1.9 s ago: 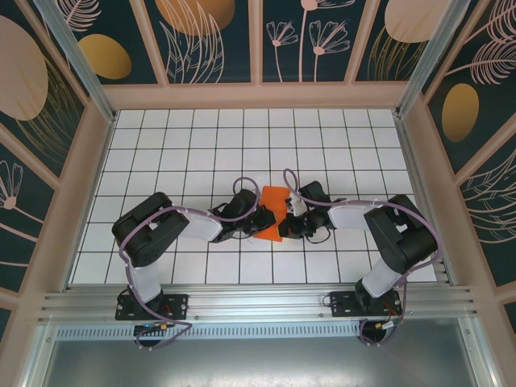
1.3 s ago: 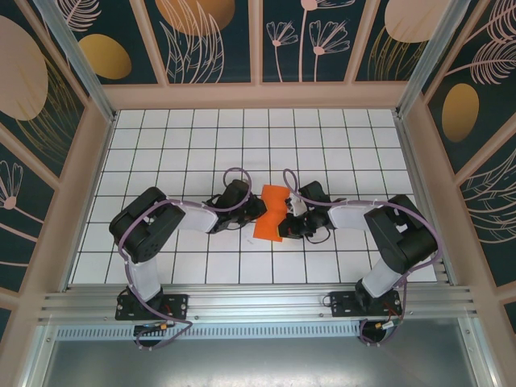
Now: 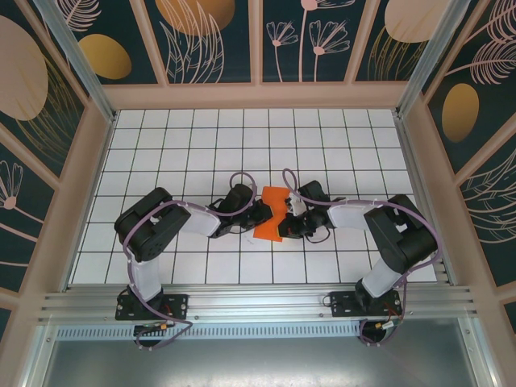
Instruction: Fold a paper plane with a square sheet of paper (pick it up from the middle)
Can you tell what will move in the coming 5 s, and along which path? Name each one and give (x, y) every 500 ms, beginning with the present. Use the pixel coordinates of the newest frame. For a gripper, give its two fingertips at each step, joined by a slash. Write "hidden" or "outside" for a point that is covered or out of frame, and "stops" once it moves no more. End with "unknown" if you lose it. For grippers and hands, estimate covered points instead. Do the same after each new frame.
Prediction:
robot's left gripper: (271, 214)/(272, 214) (270, 214)/(271, 214) (270, 214)/(271, 213) (270, 214)/(271, 214) (271, 214)/(272, 214) (271, 214)/(272, 213) (271, 214)/(272, 213) (271, 213)/(273, 212) (271, 209)/(272, 209) (273, 222)/(274, 222) (274, 225)/(275, 224)
robot's right gripper: (279, 235)/(279, 235) (274, 228)/(275, 228) (275, 231)/(275, 231) (278, 234)/(279, 235) (281, 239)/(281, 239) (290, 241)/(290, 242) (277, 226)/(278, 226) (279, 234)/(280, 234) stops

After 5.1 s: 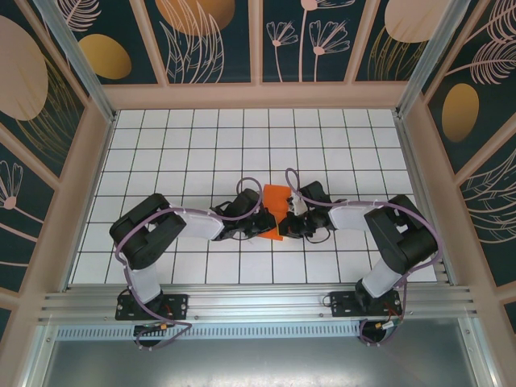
robot's left gripper: (273, 225)/(275, 224) (272, 224)/(274, 224) (271, 222)/(273, 221) (267, 215)/(270, 213) (258, 202)/(262, 200) (264, 201)/(266, 200) (271, 211)/(272, 211) (271, 211)/(272, 211) (271, 211)/(272, 211) (271, 211)/(272, 210) (268, 207)/(271, 206)
robot's right gripper: (279, 234)/(279, 234) (279, 234)/(279, 234) (279, 234)/(280, 234) (279, 234)/(280, 234) (280, 234)/(280, 234) (280, 234)/(280, 234) (282, 234)/(282, 234) (276, 231)/(276, 231) (279, 239)/(280, 239) (285, 239)/(287, 240) (284, 217)/(294, 220)

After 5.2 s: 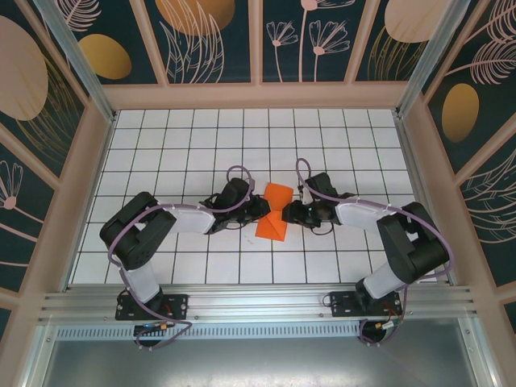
orange paper sheet: (275, 212) (275, 212) (274, 211) (276, 209) (280, 203) (295, 180) (298, 184) (290, 209) stops
robot's left gripper: (267, 209)/(270, 208) (266, 215)/(268, 214) (266, 216)/(268, 215) (266, 216)/(268, 215) (265, 215)/(269, 212) (236, 195)/(243, 190) (199, 199)/(207, 193) (203, 204)/(213, 198) (249, 197)/(259, 193) (252, 198)/(262, 193) (258, 208)/(268, 203)
robot's right gripper: (284, 218)/(294, 221) (281, 214)/(291, 217) (280, 212)/(288, 215) (277, 216)/(284, 218) (281, 216)/(281, 216) (308, 185)/(308, 185) (294, 210)/(296, 208) (263, 214)/(280, 210) (308, 190)/(332, 200) (294, 197)/(311, 203) (293, 210)/(309, 215)

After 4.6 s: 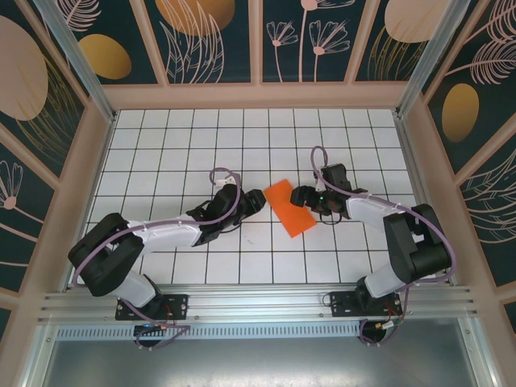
robot's left gripper: (252, 201)/(262, 196) (259, 209)/(269, 204) (263, 207)/(271, 204) (266, 213)/(278, 213) (268, 215)/(280, 217) (286, 220)/(299, 227) (290, 228)/(304, 240) (293, 226)/(294, 227) (294, 226)/(294, 226) (287, 230)/(288, 231) (287, 230)/(287, 230)
robot's right gripper: (293, 198)/(310, 204) (293, 214)/(308, 219) (292, 221)/(308, 227) (298, 202)/(309, 209) (295, 205)/(300, 208) (296, 206)/(297, 207) (296, 206)/(297, 207) (297, 206)/(298, 207) (297, 206)/(299, 208) (297, 194)/(300, 196) (287, 203)/(289, 204)

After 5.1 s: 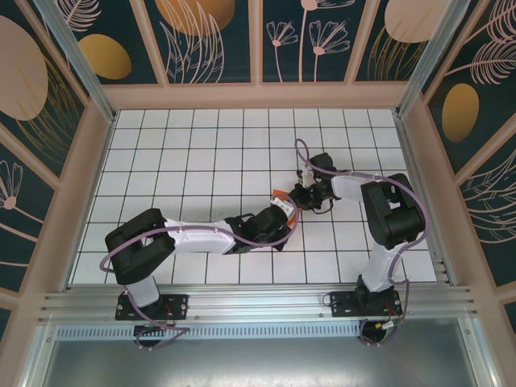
robot's left gripper: (286, 229)/(286, 229) (282, 223)/(283, 223) (277, 222)/(278, 222) stops
robot's right gripper: (288, 205)/(290, 206) (287, 205)/(289, 205) (286, 205)/(289, 206) (285, 205)/(288, 206) (286, 206)/(288, 206) (285, 206)/(288, 206) (287, 195)/(291, 196) (291, 219)/(291, 219) (285, 220)/(286, 220) (288, 223)/(288, 224) (290, 219)/(290, 219)

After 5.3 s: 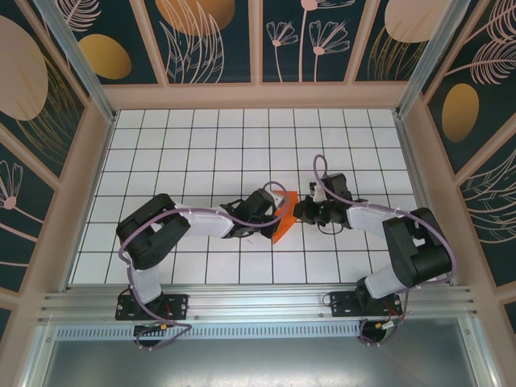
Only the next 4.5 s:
robot's right gripper: (293, 213)/(294, 214) (298, 217)/(299, 218) (297, 216)/(299, 217) (295, 213)/(296, 214) (290, 221)/(291, 222) (288, 222)/(289, 223) (286, 226)/(287, 227) (285, 227)/(287, 229) (282, 233)/(283, 234) (279, 231)/(280, 232)

